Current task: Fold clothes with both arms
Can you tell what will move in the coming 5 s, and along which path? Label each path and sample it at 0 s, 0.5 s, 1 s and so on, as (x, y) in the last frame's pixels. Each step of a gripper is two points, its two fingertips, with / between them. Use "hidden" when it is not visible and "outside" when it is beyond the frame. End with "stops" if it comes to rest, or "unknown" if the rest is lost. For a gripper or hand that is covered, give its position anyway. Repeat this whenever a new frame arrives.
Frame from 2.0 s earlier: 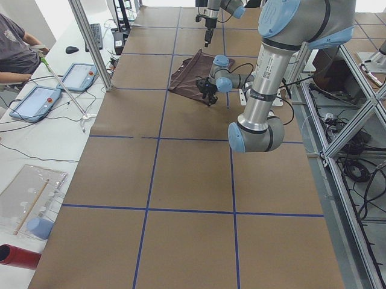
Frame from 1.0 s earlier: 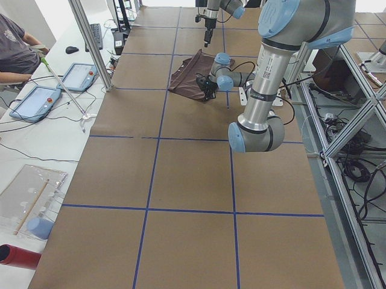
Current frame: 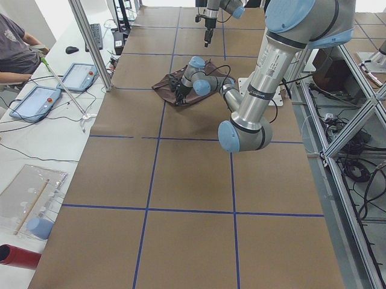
brown cloth: (188, 85) (177, 89) (175, 89) stops
robot's left gripper: (160, 105)/(160, 105) (141, 101)/(141, 100) (136, 96)/(136, 95) (137, 93)/(139, 84) (149, 94)/(151, 82) (159, 92)/(161, 80) (165, 93)/(167, 80) stops
robot's right gripper: (206, 48)/(208, 45) (205, 49)/(208, 46) (205, 49)/(207, 46) (202, 53)/(205, 49) (198, 60)/(200, 55) (198, 68)/(199, 60) (203, 76)/(203, 67) (206, 79)/(206, 70) (207, 79)/(207, 69) (207, 78)/(207, 68) (205, 75)/(204, 65)

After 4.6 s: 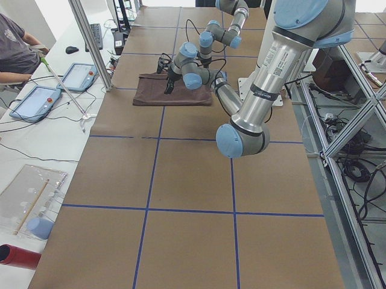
robot's left gripper: (165, 93)/(167, 81) (166, 94)/(168, 82) (168, 94)/(170, 81) (168, 93)/(170, 81) (168, 92)/(170, 80) (168, 88)/(171, 76) stops
robot's right gripper: (206, 78)/(206, 68) (204, 74)/(204, 64) (203, 67)/(203, 58) (193, 62)/(193, 53) (181, 69)/(180, 61) (177, 74)/(177, 66) (181, 77)/(181, 68) (182, 77)/(182, 68) (182, 76)/(182, 67) (179, 72)/(179, 63) (175, 65)/(175, 56)

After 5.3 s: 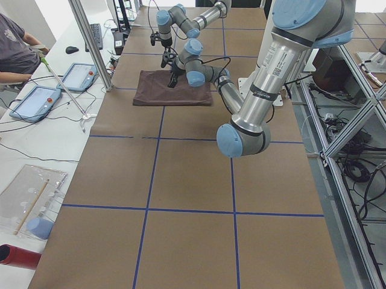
robot's left gripper: (169, 87)/(172, 74) (179, 88)/(180, 75) (195, 97)/(191, 85) (205, 104)/(200, 94) (213, 106)/(207, 97) (212, 107)/(207, 98) (211, 106)/(208, 101) (209, 102)/(208, 102) (208, 98)/(208, 98) stops
robot's right gripper: (170, 62)/(170, 53) (175, 57)/(175, 50) (190, 53)/(192, 47) (194, 55)/(196, 49) (194, 55)/(196, 49) (194, 55)/(196, 49) (194, 55)/(196, 49) (194, 56)/(196, 50) (197, 62)/(202, 57) (203, 73)/(210, 68) (204, 77)/(211, 71)

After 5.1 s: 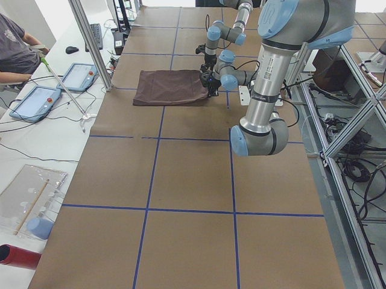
brown cloth: (173, 87) (173, 87) (173, 87) (176, 88) (180, 89) (183, 90) (185, 91) (186, 91) (183, 92) (180, 93) (177, 93)
robot's left gripper: (208, 97)/(208, 97) (208, 97)/(208, 97) (208, 98)/(208, 97) (208, 98)/(208, 97) (208, 96)/(208, 96) (221, 92)/(221, 92) (231, 89)/(231, 89) (215, 84)/(215, 84) (178, 90)/(178, 90) (156, 101)/(154, 95) (147, 104)/(146, 92)
robot's right gripper: (204, 77)/(211, 71) (204, 77)/(211, 72) (204, 77)/(209, 73) (204, 75)/(204, 75) (203, 74)/(203, 74) (211, 69)/(211, 69) (217, 69)/(217, 68) (203, 66)/(203, 66) (175, 72)/(175, 72) (155, 75)/(158, 73) (151, 72)/(159, 68)

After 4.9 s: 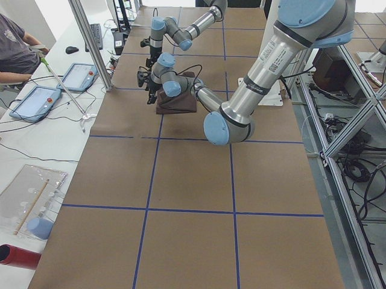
brown cloth: (177, 93) (177, 93) (177, 93) (177, 93) (177, 93) (177, 93) (176, 94) (171, 96) (168, 99) stops
robot's left gripper: (149, 104)/(147, 91) (144, 108)/(143, 96) (156, 107)/(155, 96) (157, 106)/(156, 99) (155, 107)/(155, 100) (159, 106)/(158, 103) (157, 104)/(157, 104) (148, 105)/(148, 105) (145, 109)/(145, 104) (142, 110)/(142, 98) (144, 111)/(144, 99)
robot's right gripper: (151, 73)/(159, 69) (154, 70)/(162, 65) (154, 68)/(162, 64) (154, 68)/(162, 64) (154, 68)/(162, 64) (155, 67)/(162, 63) (154, 67)/(162, 63) (155, 66)/(162, 62) (156, 66)/(164, 62) (160, 70)/(165, 65) (171, 82)/(170, 75)

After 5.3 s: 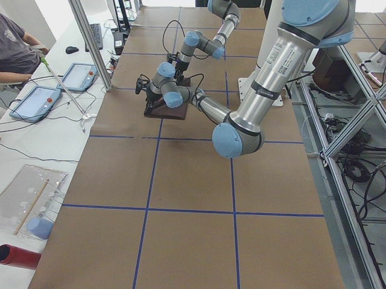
robot's left gripper: (146, 114)/(148, 102) (147, 117)/(150, 105) (148, 117)/(150, 105) (148, 117)/(150, 105) (147, 117)/(150, 105) (147, 116)/(149, 103) (147, 115)/(149, 103) (146, 115)/(148, 103) (133, 121)/(139, 109) (123, 136)/(133, 122) (126, 154)/(135, 140)
robot's right gripper: (176, 88)/(175, 80) (182, 92)/(180, 85) (184, 93)/(182, 88) (182, 91)/(182, 91) (174, 85)/(174, 85) (165, 78)/(165, 78) (160, 75)/(160, 75) (157, 72)/(156, 67) (156, 46)/(155, 40) (166, 20)/(166, 16) (171, 13)/(172, 9)

